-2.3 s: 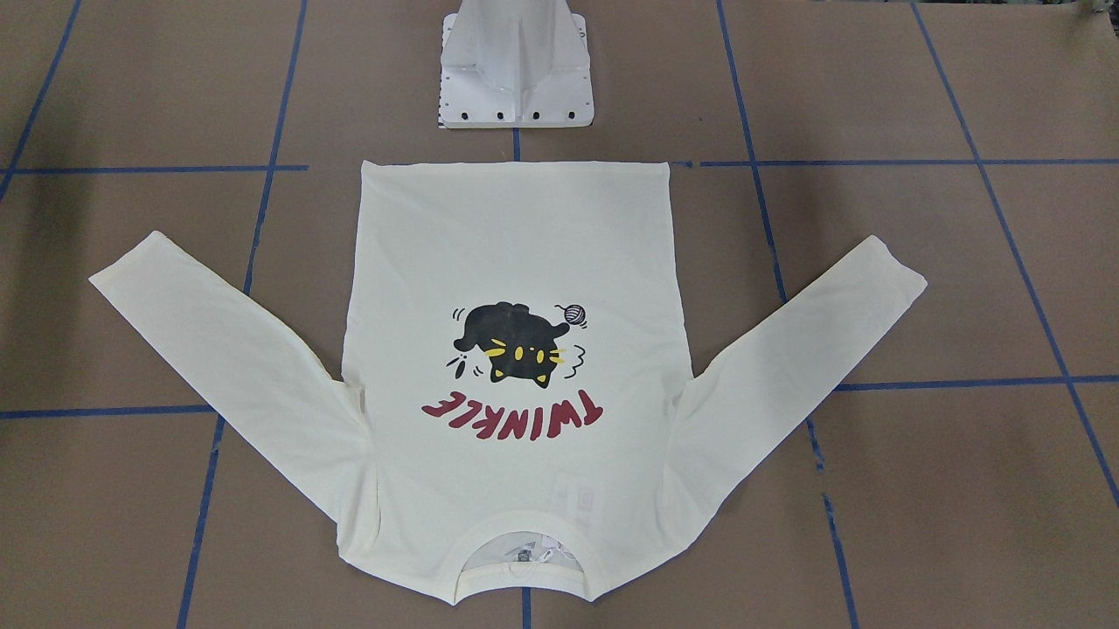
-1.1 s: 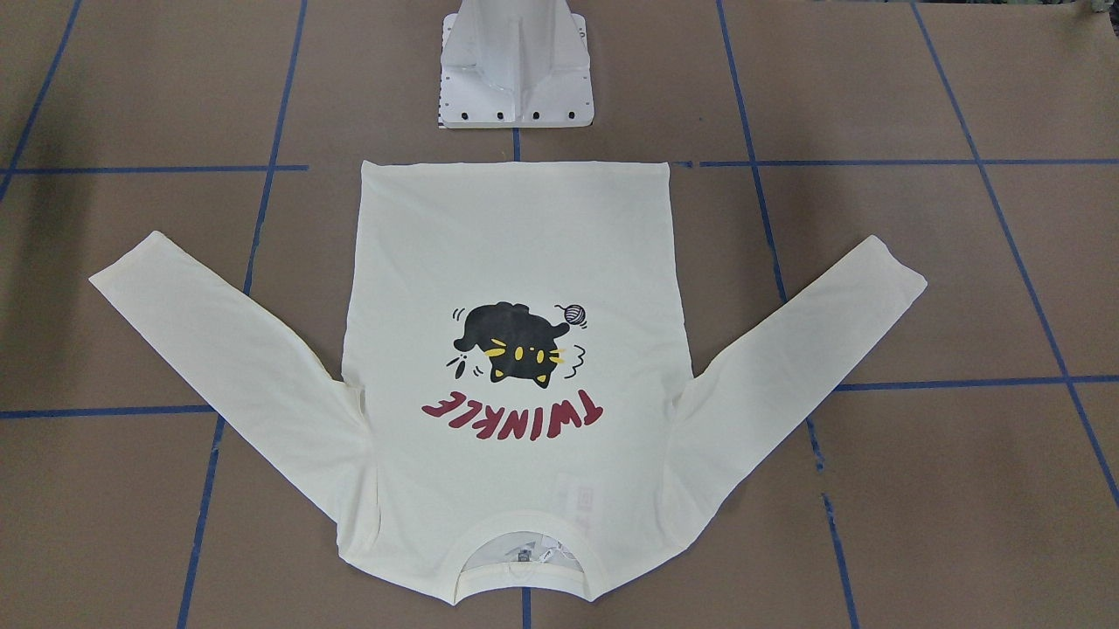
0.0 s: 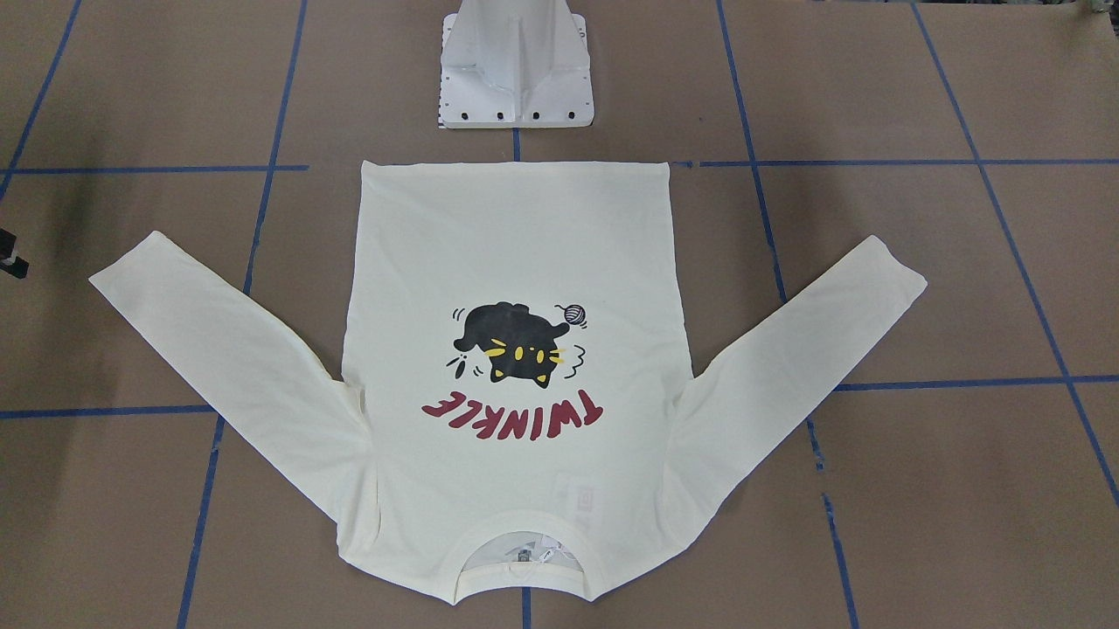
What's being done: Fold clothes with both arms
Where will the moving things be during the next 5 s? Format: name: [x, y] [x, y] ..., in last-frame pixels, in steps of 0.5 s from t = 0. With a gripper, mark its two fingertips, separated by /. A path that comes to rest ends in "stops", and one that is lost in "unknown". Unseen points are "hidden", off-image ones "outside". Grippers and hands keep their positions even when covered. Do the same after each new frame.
cream long-sleeve shirt with cat print: [514, 376] [514, 376] [514, 376] [514, 376] [514, 376] [515, 376] [516, 376] [524, 377] [536, 379] [553, 381] [558, 381]
robot's right gripper: [17, 271]/outside [102, 293]/[47, 293] [116, 294]/[67, 288] [119, 286]/[74, 280] [122, 282]/[79, 276] [117, 283]/[92, 279] [115, 272]/[115, 272] [177, 277]/[176, 277] [355, 308]/[354, 307] [605, 335]/[604, 335] [679, 330]/[678, 330]

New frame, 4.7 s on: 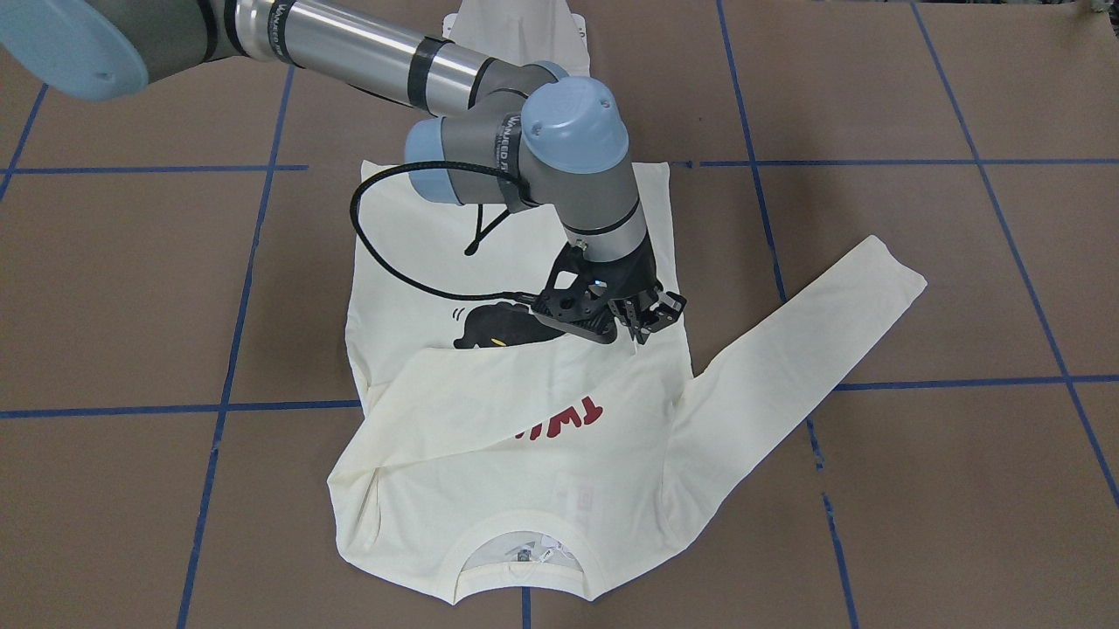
robot's left gripper: outside outside outside outside/[1064, 219] [1052, 271]/[995, 259] [1003, 273]/[953, 266] [961, 275]/[916, 268] [936, 280]/[897, 273] [918, 285]/[893, 280] [892, 278]/[885, 276] [859, 279]/[858, 278]
robot's right gripper: [640, 339]/[639, 338] [688, 324]/[687, 324] [702, 319]/[694, 317] [727, 345]/[664, 332] [534, 392]/[481, 371] [304, 354]/[254, 342] [268, 345]/[220, 333] [265, 344]/[217, 333] stops

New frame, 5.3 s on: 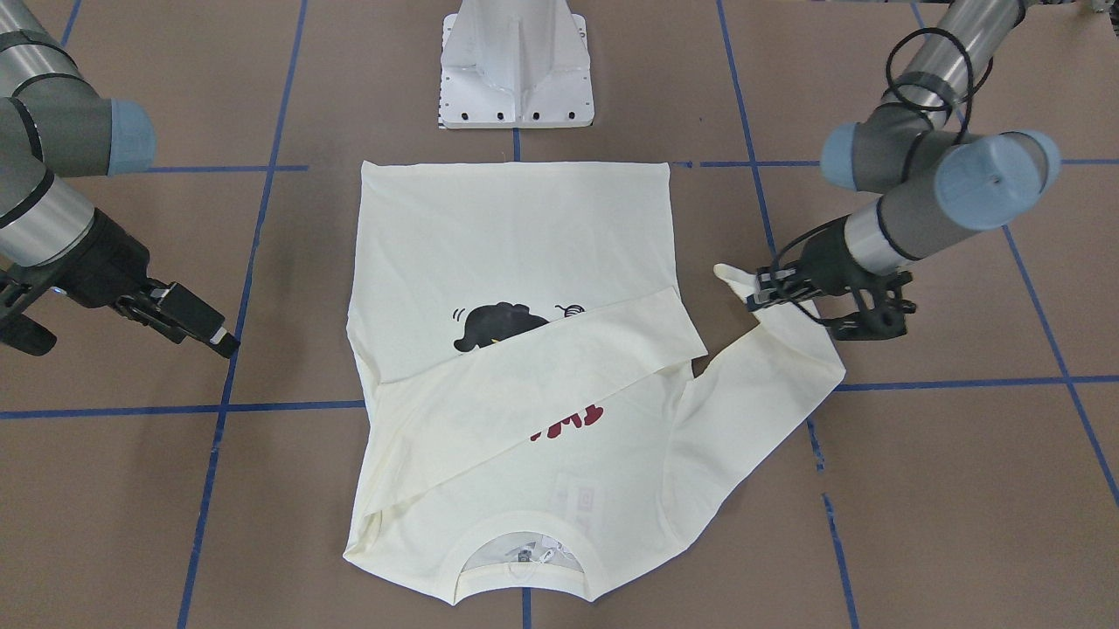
cream long-sleeve shirt with cat print: [544, 379] [536, 379] [528, 378] stops
robot's left gripper: [747, 307]/[745, 307] [562, 330]/[560, 331] [424, 329]/[421, 329] [384, 338]/[382, 338] [353, 333]/[349, 332] [386, 361]/[349, 355] [520, 388]/[487, 382] [606, 341]/[577, 333] [622, 335]/[592, 327] stops
robot's right gripper: [234, 350]/[187, 338] [147, 318]/[98, 310] [130, 310]/[80, 304] [128, 313]/[78, 307] [128, 314]/[78, 308] [172, 313]/[121, 307] [316, 254]/[271, 245] [360, 183]/[321, 175] [385, 169]/[352, 161] [395, 176]/[365, 168] [377, 179]/[367, 175]

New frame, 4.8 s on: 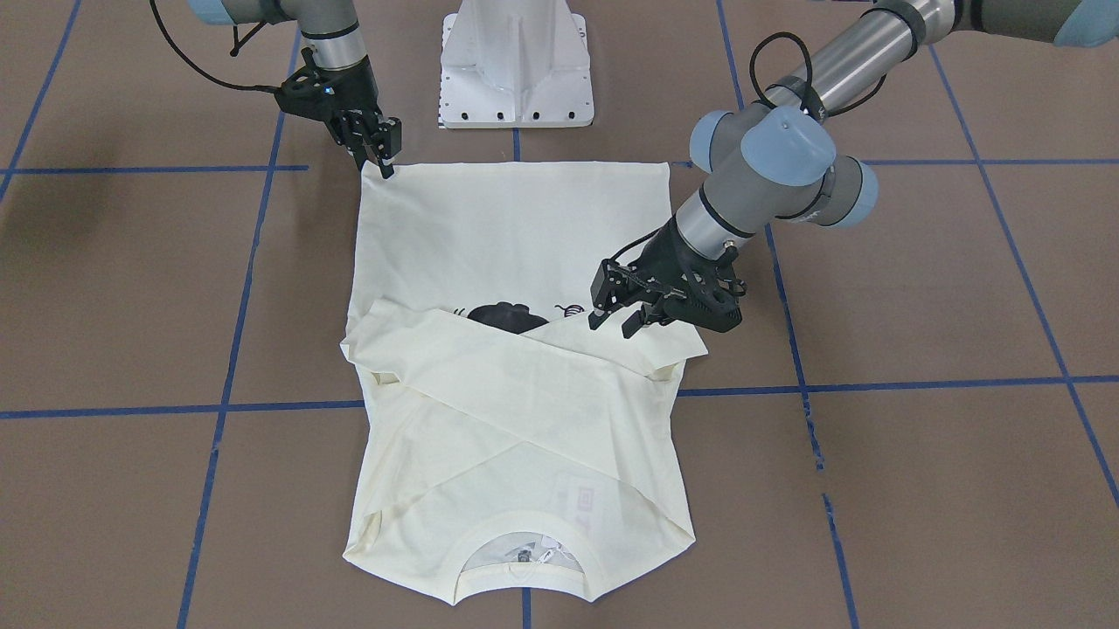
cream long-sleeve shirt with cat print: [519, 377] [519, 376] [519, 376] [519, 376] [519, 376] [519, 375] [519, 374] [514, 357] [506, 333] [502, 343] [502, 381]
robot's left gripper: [622, 334]/[591, 326] [634, 329]/[603, 321] [668, 249]/[635, 246] [659, 185]/[629, 190] [674, 169]/[648, 177] [675, 169]/[653, 176] [663, 168]/[658, 170] [654, 132]/[652, 132] [641, 96]/[640, 96] [613, 199]/[612, 199] [657, 343]/[656, 344]
robot's right gripper: [388, 178]/[366, 172] [371, 175]/[369, 175] [372, 160]/[370, 160] [374, 159]/[373, 158] [374, 159]/[373, 159] [375, 158]/[373, 158] [375, 158]/[374, 157] [368, 141]/[366, 141] [347, 104]/[346, 104] [356, 207]/[355, 206] [336, 338]/[335, 337]

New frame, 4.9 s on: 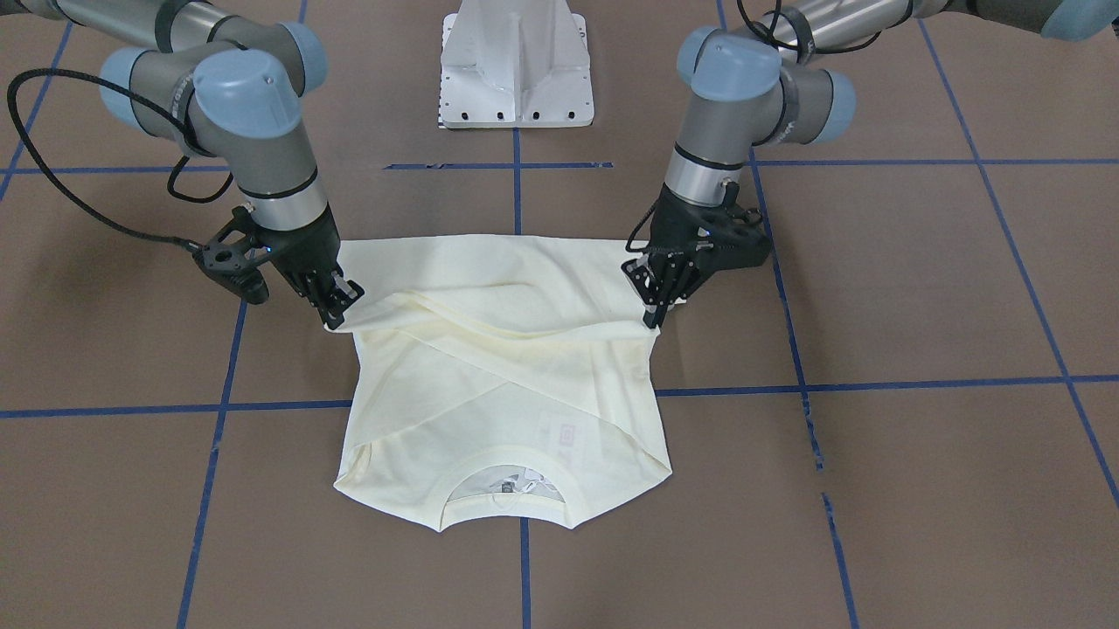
cream long-sleeve shirt with cat print: [502, 379] [505, 392] [509, 405] [512, 417] [513, 421] [515, 425] [521, 425] stops
robot's left gripper: [650, 324]/[649, 324] [693, 421]/[692, 422] [703, 441]/[702, 441] [700, 442]/[699, 442] [717, 437]/[716, 437] [731, 429]/[730, 429] [744, 426]/[743, 426] [741, 420]/[727, 422] [745, 411]/[721, 412] stops
robot's right gripper: [337, 321]/[335, 320] [331, 422]/[329, 421] [331, 463]/[329, 462] [334, 481]/[333, 479] [323, 490]/[322, 489] [326, 508]/[325, 507] [349, 532]/[331, 518] [363, 526]/[314, 493] [382, 420]/[336, 397] [366, 360]/[324, 340] [372, 353]/[331, 334]

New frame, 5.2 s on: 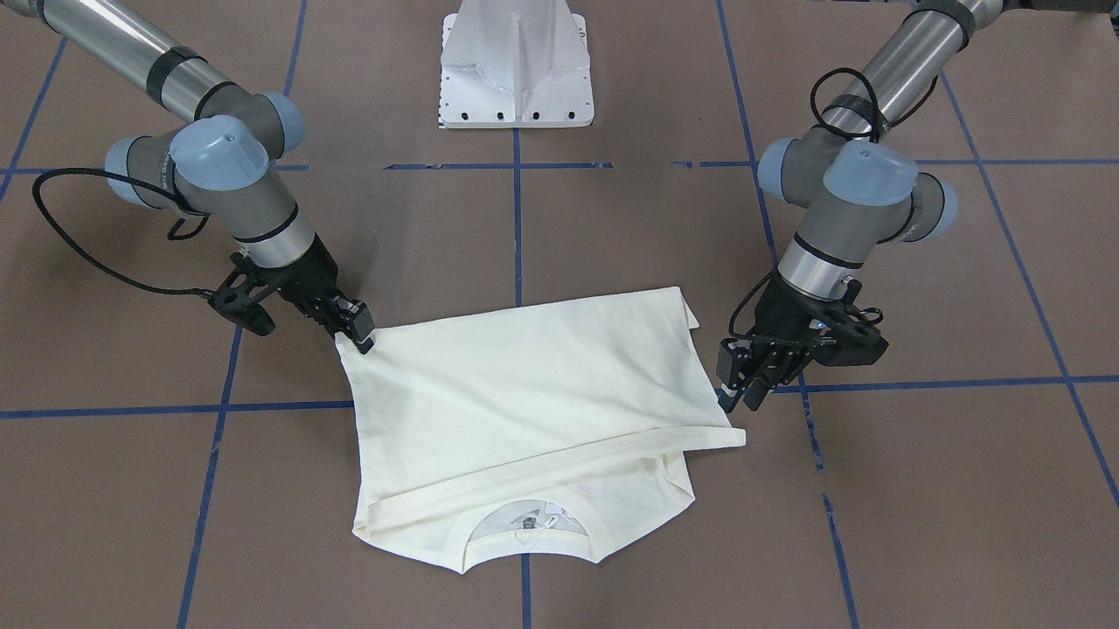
cream long-sleeve shirt with cat print: [526, 425] [519, 422] [492, 370] [453, 289] [421, 222] stops
robot's left gripper: [748, 408]/[724, 410] [746, 408]/[724, 410] [738, 406]/[716, 406] [714, 388]/[692, 387] [664, 339]/[643, 337] [594, 267]/[570, 268] [591, 261]/[565, 264] [588, 258]/[562, 262] [589, 256]/[563, 261] [587, 258]/[569, 262] [584, 270]/[582, 271]
robot's right gripper: [369, 350]/[340, 337] [353, 341]/[351, 340] [333, 282]/[331, 281] [361, 103]/[359, 102] [382, 69]/[370, 67] [360, 105]/[327, 98] [322, 167]/[292, 155] [320, 214]/[291, 198] [321, 223]/[293, 206] [324, 231]/[295, 213] [323, 241]/[294, 221]

